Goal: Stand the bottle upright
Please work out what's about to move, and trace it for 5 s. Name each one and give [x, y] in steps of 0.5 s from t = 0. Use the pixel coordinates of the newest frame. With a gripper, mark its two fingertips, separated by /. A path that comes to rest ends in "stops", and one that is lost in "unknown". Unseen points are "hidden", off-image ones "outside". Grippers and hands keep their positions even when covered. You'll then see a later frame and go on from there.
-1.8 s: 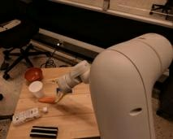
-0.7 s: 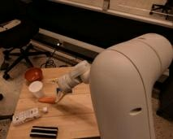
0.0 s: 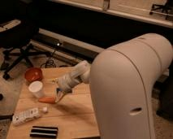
robot's right gripper: [54, 101]/[45, 82] [54, 103]/[44, 85] [50, 111]/[39, 95] [38, 120]/[30, 101] [36, 114]/[33, 94] [44, 116]/[40, 97] [43, 118]/[38, 98] [42, 121]/[36, 102] [44, 120]/[38, 102] [44, 121]/[39, 102] [44, 119]/[39, 104]

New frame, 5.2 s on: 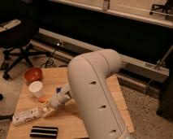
clear plastic bottle with white label: [29, 116] [30, 116] [35, 113] [43, 108] [51, 104] [55, 101] hidden hidden hidden hidden hidden
robot's right gripper: [42, 117]/[39, 106] [42, 114]/[40, 107] [46, 111]/[44, 104] [55, 106]/[52, 99] [61, 99]/[58, 92] [64, 94]/[60, 88] [67, 90]/[63, 84] [70, 90]/[65, 84] [71, 89]/[67, 84] [70, 90]/[65, 84] [73, 95]/[62, 81]

